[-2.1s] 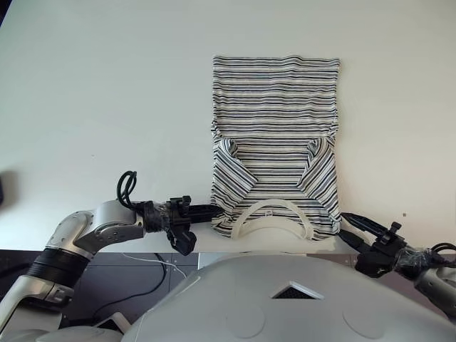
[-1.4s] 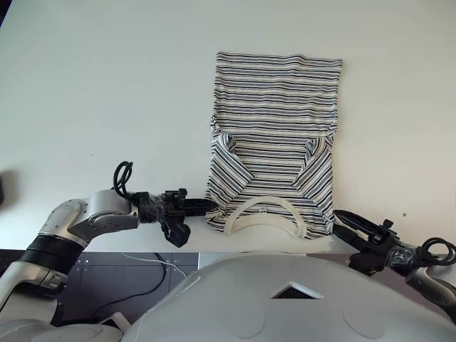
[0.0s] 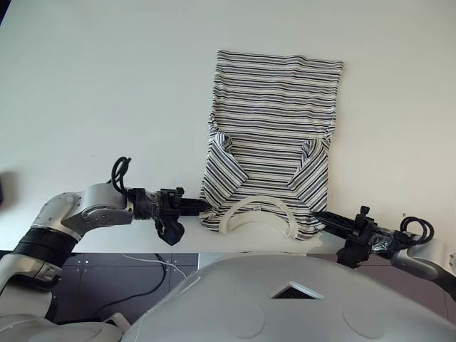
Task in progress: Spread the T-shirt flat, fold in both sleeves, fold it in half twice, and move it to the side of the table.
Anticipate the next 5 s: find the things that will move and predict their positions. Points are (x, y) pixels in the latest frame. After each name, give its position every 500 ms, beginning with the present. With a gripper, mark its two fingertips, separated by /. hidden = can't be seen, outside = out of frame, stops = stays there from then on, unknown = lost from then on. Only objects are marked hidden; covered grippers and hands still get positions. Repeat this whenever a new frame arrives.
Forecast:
striped T-shirt: (271, 144) (280, 135) (288, 127) (291, 120) (287, 117) (286, 115) (268, 150) (268, 152) (272, 141) stops
left gripper: (212, 206)/(210, 209) (217, 160)/(216, 164) (223, 114)/(222, 119) (223, 83)/(226, 89) (215, 75)/(227, 80) (216, 28)/(240, 38) (241, 118)/(242, 141) (229, 123)/(226, 146) (223, 94)/(221, 120) (230, 115)/(227, 139) (239, 149)/(235, 169)
right gripper: (312, 213)/(315, 217) (341, 161)/(343, 168) (370, 109)/(371, 118) (385, 73)/(381, 83) (378, 58)/(364, 69) (346, 66)/(333, 85) (304, 163)/(310, 183) (292, 158)/(290, 181) (338, 160)/(330, 181) (346, 163)/(339, 182) (342, 165)/(336, 183)

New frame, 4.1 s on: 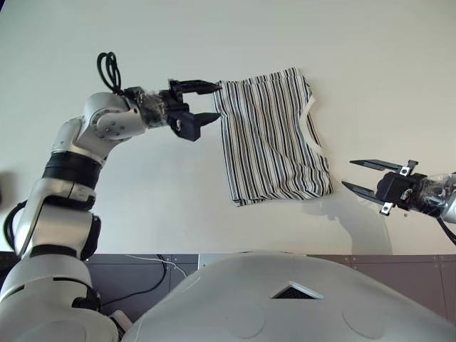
striped T-shirt: (272, 138) (272, 138) (272, 138) (272, 138) (270, 138) (269, 137) (268, 136) (268, 135) (272, 138) (283, 145) (281, 146)
left gripper: (222, 88)/(221, 115) (232, 122)/(229, 145) (241, 156)/(237, 175) (248, 183)/(242, 198) (243, 182)/(239, 192) (239, 181)/(236, 187) (238, 180)/(235, 186) (237, 179)/(234, 184) (236, 170)/(234, 176) (235, 150)/(234, 157) (234, 130)/(233, 136)
right gripper: (349, 162)/(341, 182) (345, 164)/(338, 182) (341, 165)/(335, 183) (338, 168)/(333, 185) (335, 174)/(333, 189) (330, 178)/(331, 192) (321, 177)/(323, 188) (312, 176)/(315, 185) (316, 167)/(319, 174) (338, 144)/(340, 152) (333, 123)/(333, 131)

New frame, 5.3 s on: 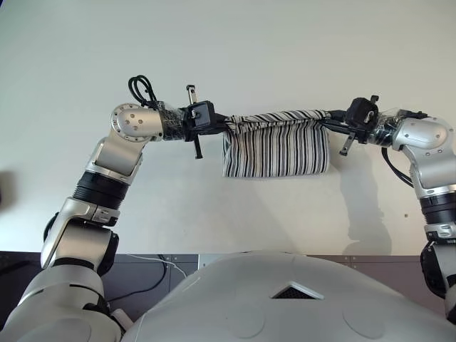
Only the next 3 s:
striped T-shirt: (276, 145) (273, 137) (278, 135) (321, 128) (411, 127) (454, 140) (455, 141)
left gripper: (233, 119)/(232, 125) (228, 101)/(234, 116) (229, 86)/(236, 103) (232, 48)/(241, 67) (232, 27)/(243, 46) (231, 22)/(243, 42) (201, 41)/(219, 50)
right gripper: (321, 113)/(318, 120) (315, 97)/(308, 111) (278, 107)/(273, 123) (336, 115)/(326, 127) (439, 134)/(424, 137) outside (420, 52)/(398, 53)

